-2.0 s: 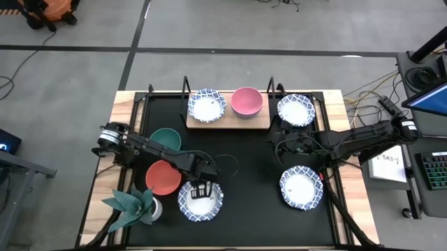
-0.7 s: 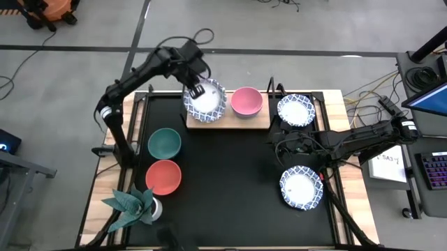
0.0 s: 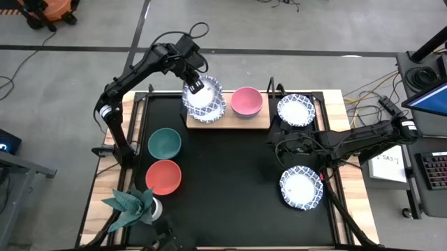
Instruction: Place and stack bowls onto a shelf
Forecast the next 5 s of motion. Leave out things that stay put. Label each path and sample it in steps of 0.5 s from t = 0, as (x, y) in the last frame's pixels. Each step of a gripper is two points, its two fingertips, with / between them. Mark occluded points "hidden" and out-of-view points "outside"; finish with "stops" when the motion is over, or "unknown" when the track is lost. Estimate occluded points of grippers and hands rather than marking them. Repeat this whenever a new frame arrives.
left gripper: (198, 91)/(197, 94) (199, 93)/(198, 96) (198, 118)/(197, 115) (199, 121)/(198, 117) (194, 121)/(193, 118) (202, 121)/(201, 117) (210, 120)/(209, 117) (203, 128)/(205, 127) (185, 142)/(193, 146) (174, 150)/(186, 156) (175, 150)/(182, 153)

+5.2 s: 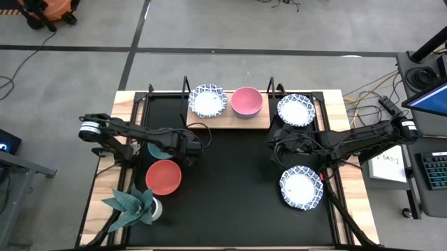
teal bowl: (164, 144) (180, 142) (222, 118) (239, 99) (243, 95) (245, 97) stops
left gripper: (176, 150)/(180, 152) (187, 151)/(191, 153) (216, 126)/(218, 129) (234, 110)/(235, 114) (239, 107)/(240, 111) (235, 114)/(236, 118) (228, 121)/(229, 127) (223, 128)/(224, 135) (222, 129)/(223, 136) stops
right gripper: (265, 143)/(267, 146) (265, 143)/(267, 146) (266, 145)/(267, 148) (266, 145)/(267, 149) (266, 145)/(267, 149) (262, 133)/(264, 138) (257, 118)/(261, 125) (253, 107)/(257, 114) (252, 106)/(255, 114) (250, 105)/(254, 113) (249, 105)/(252, 112)

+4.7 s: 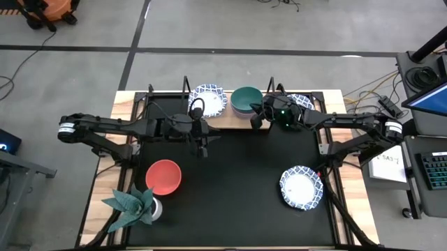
blue patterned paper plate: (301, 188) (301, 188) (301, 188) (301, 188) (301, 188) (301, 188) (301, 188) (302, 190) (302, 191) (299, 191) (278, 181)
left gripper: (220, 130)/(221, 137) (220, 130)/(221, 137) (220, 130)/(221, 137) (217, 133)/(217, 140) (214, 137)/(214, 143) (211, 139)/(211, 145) (212, 138)/(212, 143) (212, 137)/(212, 142) (214, 137)/(214, 143) (216, 138)/(216, 144) (226, 141)/(225, 149)
right gripper: (250, 105)/(253, 113) (249, 105)/(251, 111) (248, 105)/(251, 110) (263, 124)/(265, 130) (277, 144)/(279, 149) (291, 164)/(292, 166) (296, 180)/(295, 172) (297, 184)/(297, 178) (298, 187)/(297, 182) (297, 189)/(296, 185) (282, 181)/(282, 180)

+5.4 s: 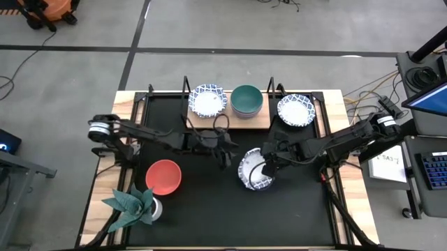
blue patterned paper plate: (256, 169) (255, 167) (254, 166) (247, 154) (237, 140) (228, 126) (219, 114) (209, 103) stops
left gripper: (238, 145)/(237, 155) (242, 150)/(241, 157) (246, 156)/(244, 160) (238, 144)/(236, 147) (227, 128)/(225, 131) (217, 114)/(215, 117) (210, 106)/(207, 110) (202, 99)/(200, 102) (202, 103)/(199, 104) (206, 114)/(203, 114) (210, 125)/(207, 123)
right gripper: (264, 171)/(266, 173) (263, 170)/(266, 173) (263, 170)/(265, 172) (265, 157)/(266, 161) (268, 140)/(267, 147) (271, 128)/(267, 136) (270, 130)/(266, 138) stops

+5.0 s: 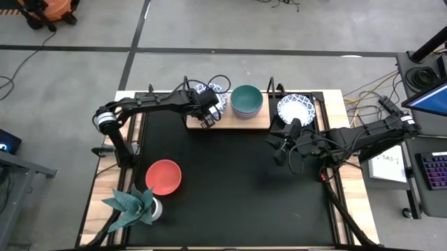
red bowl: (163, 177) (163, 177) (163, 177) (163, 177) (163, 177) (162, 177) (182, 158) (216, 126) (244, 101) (246, 100) (247, 99)
left gripper: (210, 125)/(207, 123) (213, 127)/(211, 128) (208, 140)/(209, 146) (188, 162)/(195, 168) (175, 176)/(186, 181) (173, 180)/(180, 184) (190, 164)/(193, 167) (216, 136)/(218, 139) (237, 112)/(239, 116) (237, 109)/(239, 115) (237, 106)/(238, 113)
right gripper: (268, 132)/(265, 140) (269, 131)/(266, 138) (277, 124)/(275, 132) (288, 116)/(286, 126) (288, 117)/(286, 127) (287, 119)/(286, 128) (285, 127)/(284, 136) (284, 139)/(283, 147) (282, 147)/(281, 155) (279, 143)/(277, 151) (276, 139)/(273, 146)

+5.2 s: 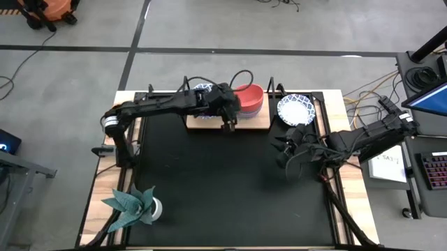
blue patterned paper plate: (296, 110) (296, 110) (296, 110) (296, 110) (296, 110) (296, 110) (296, 110) (296, 110) (297, 108) (299, 98) (298, 74)
left gripper: (237, 105)/(238, 112) (231, 127)/(231, 136) (227, 131)/(228, 139) (225, 134)/(226, 141) (226, 137)/(228, 144) (227, 138)/(228, 145) (219, 132)/(221, 140) (206, 124)/(208, 132) stops
right gripper: (275, 137)/(271, 144) (265, 122)/(267, 128) (261, 111)/(264, 118) (260, 104)/(264, 111) (275, 109)/(276, 117) (284, 114)/(283, 124) (287, 117)/(285, 127) (287, 116)/(287, 125) (289, 113)/(289, 120) (291, 105)/(293, 108) (294, 87)/(297, 89)

